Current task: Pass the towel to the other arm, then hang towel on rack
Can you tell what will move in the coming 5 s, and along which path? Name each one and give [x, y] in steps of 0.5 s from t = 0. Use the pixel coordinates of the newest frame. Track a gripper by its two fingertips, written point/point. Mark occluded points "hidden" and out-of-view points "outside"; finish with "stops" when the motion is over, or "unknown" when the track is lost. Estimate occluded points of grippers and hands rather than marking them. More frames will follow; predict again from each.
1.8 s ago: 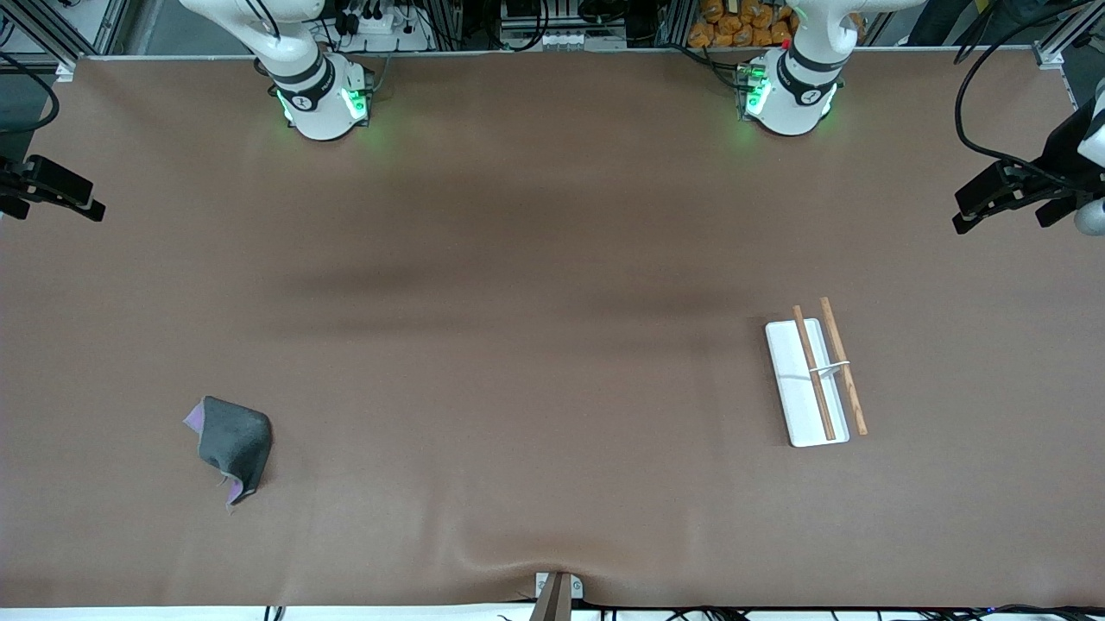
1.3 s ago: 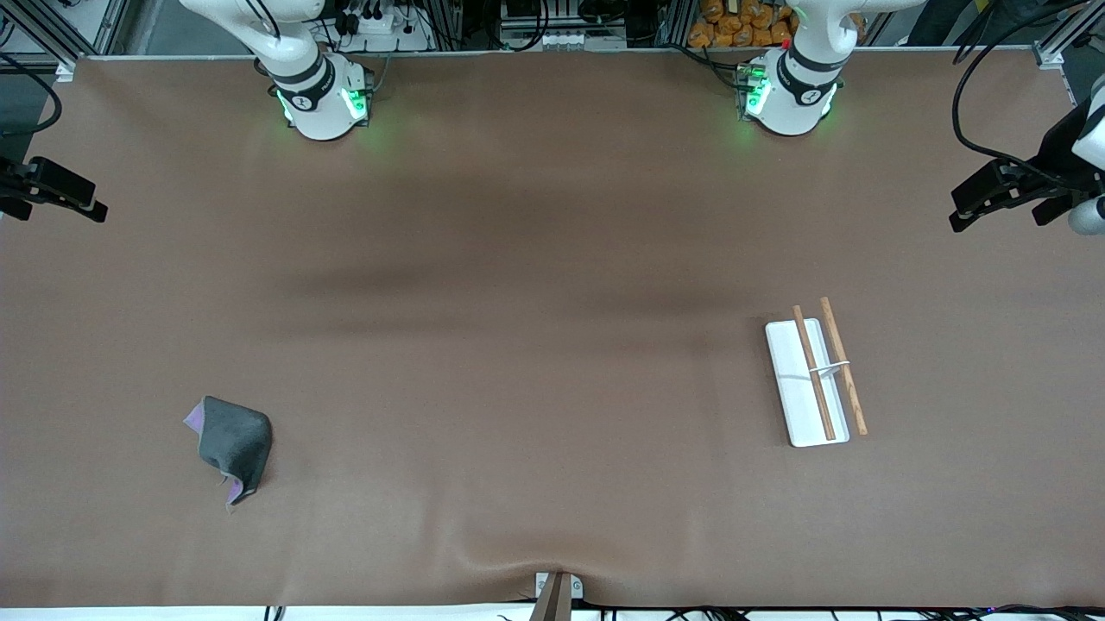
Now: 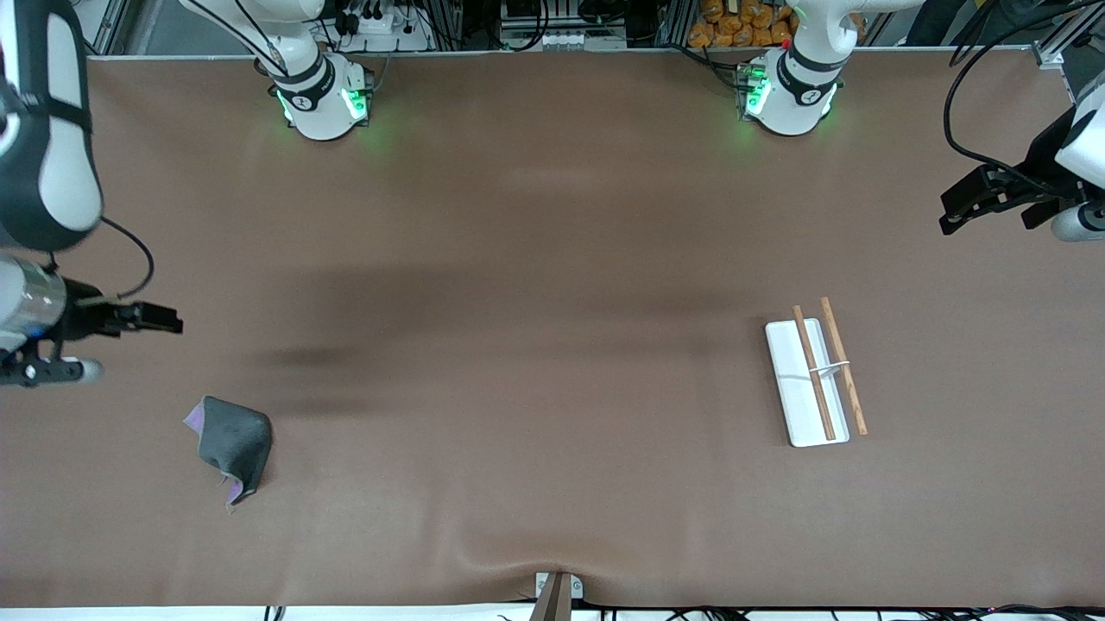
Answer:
grey and purple towel: [233, 443] [233, 443] [233, 443] [233, 443] [233, 443] [233, 443] [234, 445] [241, 448] [262, 448] [283, 448] [378, 406]
robot's right gripper: [121, 332]/[178, 328] [147, 393]/[201, 379] [164, 438]/[215, 410] [174, 464]/[220, 429] [191, 474]/[236, 439] [205, 471]/[248, 438] [219, 468]/[240, 452] [227, 463]/[229, 462] [184, 454]/[186, 452] [254, 441]/[255, 439] [433, 383]/[434, 381]

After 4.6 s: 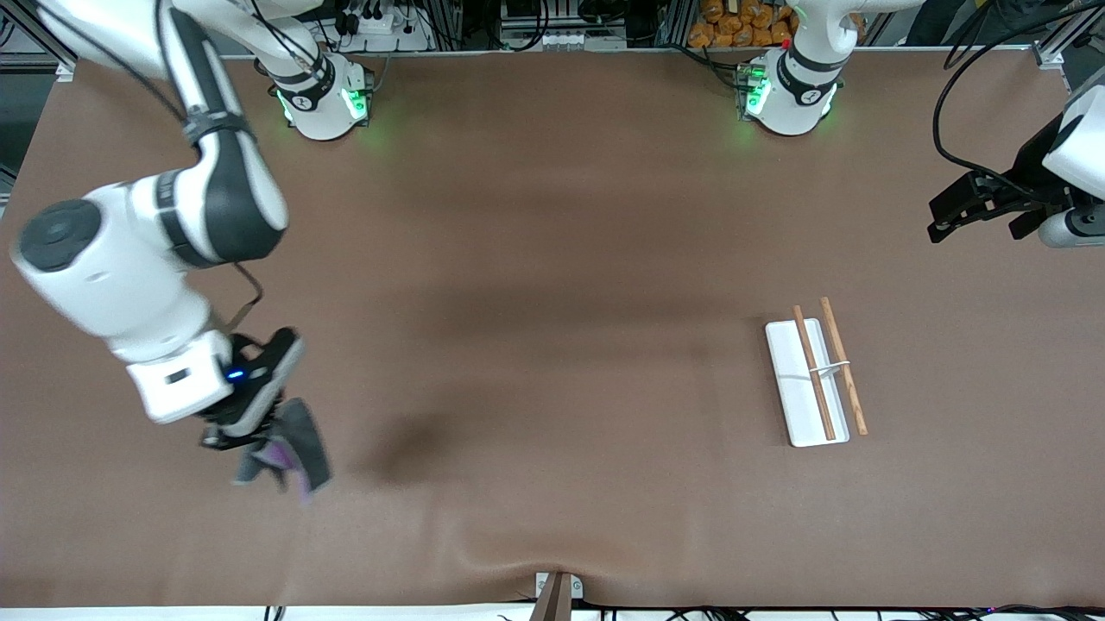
grey and purple towel: [287, 448] [399, 396] [512, 343] [587, 303] [594, 295] [587, 300] [587, 300] [587, 300] [585, 300] [581, 300] [592, 301]
robot's left gripper: [934, 237]/[1009, 233] [932, 236]/[1007, 233] [921, 223]/[992, 220] [864, 208]/[923, 200] [787, 183]/[833, 167] [707, 212]/[748, 184] [631, 293]/[663, 252] [626, 327]/[653, 282] [612, 329]/[633, 297] [615, 321]/[621, 311] [629, 315]/[630, 314]
robot's right gripper: [279, 435]/[280, 433] [470, 363]/[470, 361] [546, 311]/[546, 310] [593, 270]/[592, 268] stops

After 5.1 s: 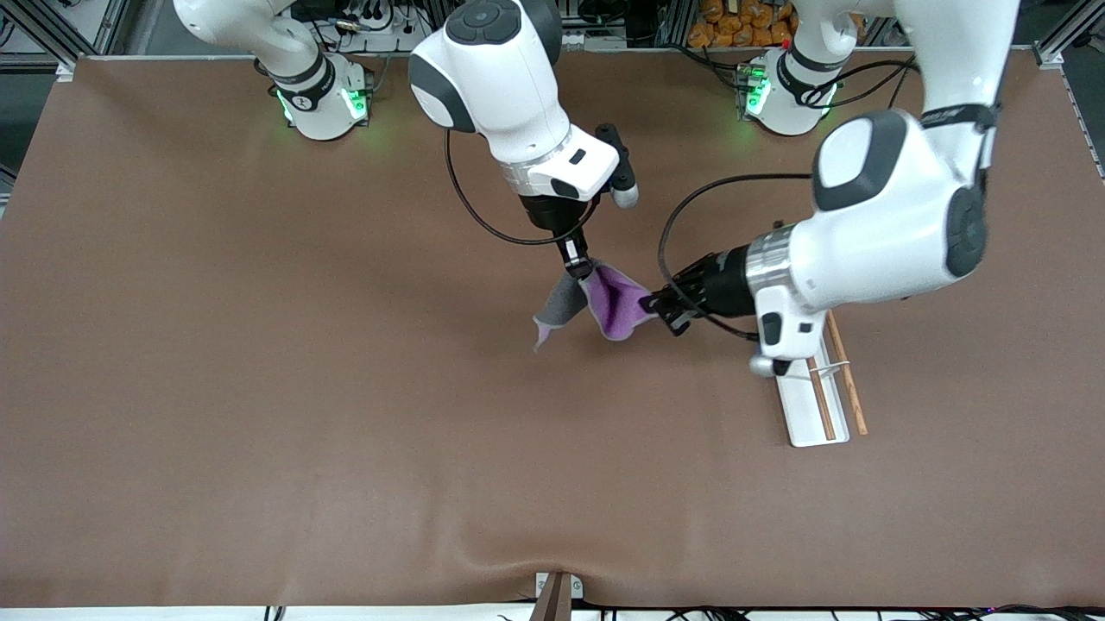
grey and purple towel: [596, 302] [730, 317] [690, 282] [718, 294] [747, 306] [771, 318] [779, 330] [786, 342] [795, 353] [811, 357] [838, 355]
robot's left gripper: [642, 304]/[643, 304] [715, 270]/[716, 270] [748, 258]/[749, 257] [767, 265]/[768, 264] [791, 275]/[792, 274] [830, 288]/[831, 287] [809, 301]/[810, 301] [798, 317]/[798, 316] [836, 334]/[836, 333] [869, 343]/[870, 342] [913, 346]/[913, 346]
robot's right gripper: [587, 280]/[585, 271] [577, 300]/[569, 257] [461, 369]/[473, 315] [227, 404]/[274, 351] [75, 334]/[147, 300] [57, 238]/[128, 232] [44, 198]/[110, 203] [28, 198]/[96, 203] [11, 205]/[83, 211] stops

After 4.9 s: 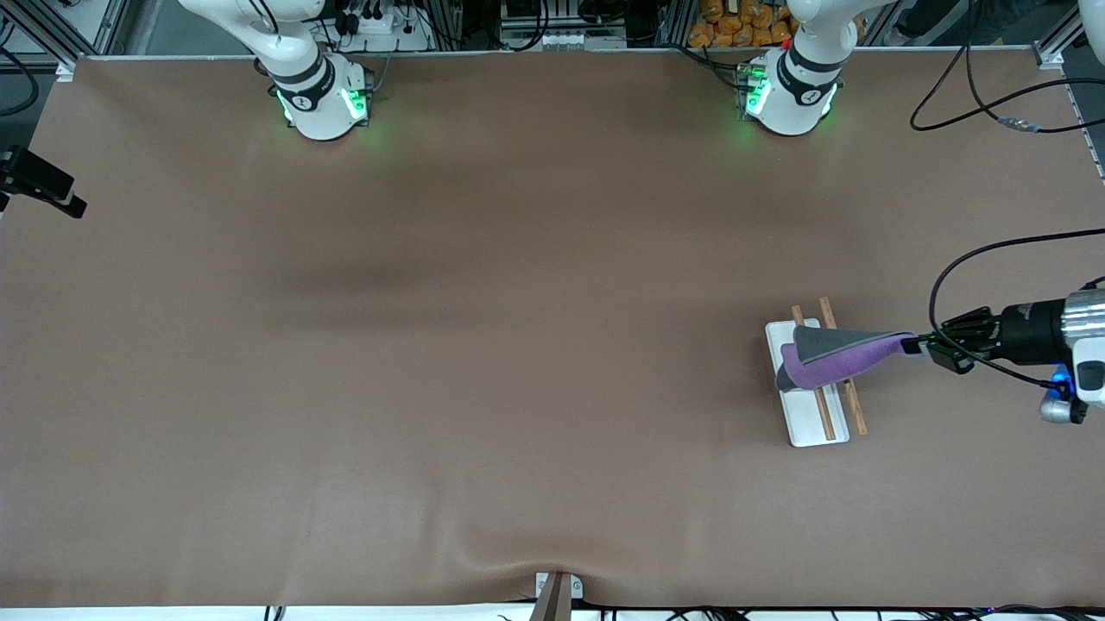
robot's left gripper: [906, 346]/[906, 345] [933, 347]/[934, 346] [946, 347]/[947, 347] [945, 351]/[950, 344] [969, 350]/[997, 334] [953, 308]/[997, 294] [942, 292]/[1000, 275] [944, 289]/[1008, 273] [961, 267]/[1032, 251] [965, 245]/[1042, 232] [944, 220]/[1020, 210]

